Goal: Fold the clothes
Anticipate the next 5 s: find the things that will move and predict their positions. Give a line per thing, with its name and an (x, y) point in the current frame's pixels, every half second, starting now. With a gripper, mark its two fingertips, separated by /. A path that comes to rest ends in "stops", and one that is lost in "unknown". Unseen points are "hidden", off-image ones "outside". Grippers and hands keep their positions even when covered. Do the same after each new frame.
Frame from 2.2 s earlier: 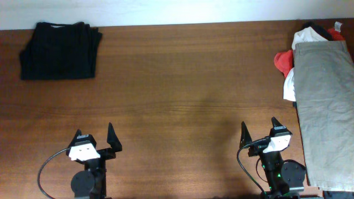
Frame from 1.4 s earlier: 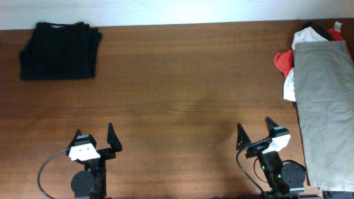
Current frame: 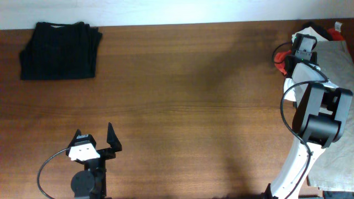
khaki shorts: (327, 113) (300, 108) (273, 103) (222, 106) (168, 115) (168, 115) (168, 114) (170, 112) (171, 109) stops
robot's left gripper: (77, 130)/(106, 123) (77, 130)/(106, 123) (77, 130)/(106, 123) (77, 130)/(106, 123) (75, 131)/(105, 123) (75, 131)/(105, 123) (75, 131)/(105, 123) (75, 131)/(105, 123) (76, 131)/(105, 123) (74, 121)/(106, 117) (69, 102)/(95, 95)
robot's right gripper: (298, 61)/(312, 60) (306, 61)/(306, 61) (328, 31)/(328, 31) (128, 95)/(128, 95) (155, 71)/(175, 68) (230, 89)/(246, 94) (234, 91)/(236, 92) (237, 80)/(237, 80) (239, 71)/(262, 80) (274, 64)/(296, 78) (275, 62)/(297, 76)

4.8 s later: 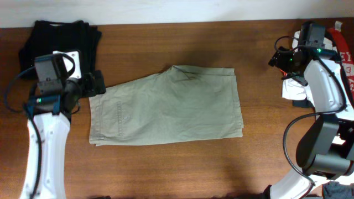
khaki shorts: (171, 109) (171, 109) (174, 108) (153, 100) (165, 97) (193, 99) (204, 101) (204, 101) (204, 101) (212, 102) (214, 103)
robot's left gripper: (69, 81)/(99, 76) (85, 114)/(106, 107) (101, 116)/(111, 110) (92, 96)/(92, 96) (144, 70)/(144, 70) (199, 83)/(199, 83) (218, 92)/(230, 96) (206, 101)/(222, 113) (222, 105)/(229, 111) (232, 96)/(232, 96) (208, 87)/(208, 87)
robot's right gripper: (275, 62)/(297, 76) (275, 62)/(297, 76) (275, 62)/(297, 76) (275, 62)/(297, 76) (275, 62)/(297, 76) (275, 62)/(297, 76) (275, 62)/(297, 76) (275, 62)/(297, 76) (275, 62)/(297, 76) (275, 62)/(297, 76) (268, 68)/(291, 80)

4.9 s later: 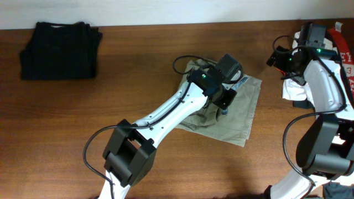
khaki shorts: (218, 103) (196, 100) (174, 97) (157, 95) (159, 95) (160, 95) (162, 93) (156, 83) (96, 53) (76, 50) (70, 52)
robot's left gripper: (226, 94)/(226, 94) (87, 68)/(87, 68) (85, 60)/(85, 60) (147, 63)/(147, 63) (176, 70)/(176, 70) (159, 74)/(171, 73) (120, 99)/(140, 91) (129, 67)/(129, 67) (64, 30)/(64, 30) (11, 51)/(30, 48) (44, 31)/(44, 31)
robot's right gripper: (271, 61)/(293, 75) (214, 93)/(236, 98) (193, 99)/(205, 100) (183, 98)/(193, 100) (197, 93)/(209, 99) (220, 74)/(229, 80) (249, 61)/(264, 75) (262, 61)/(276, 76) stops

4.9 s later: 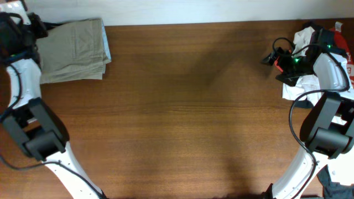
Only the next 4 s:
robot's left gripper: (30, 12)/(30, 12) (34, 9)/(39, 8) (55, 6)/(83, 3) (71, 99)/(103, 92) (83, 126)/(119, 132) (90, 127)/(119, 124) stops
robot's right gripper: (262, 61)/(276, 77) (262, 61)/(276, 77) (262, 61)/(276, 77) (262, 61)/(276, 76) (262, 61)/(276, 77) (262, 61)/(276, 76) (263, 57)/(278, 72) (257, 87)/(289, 84) (242, 123)/(268, 119)

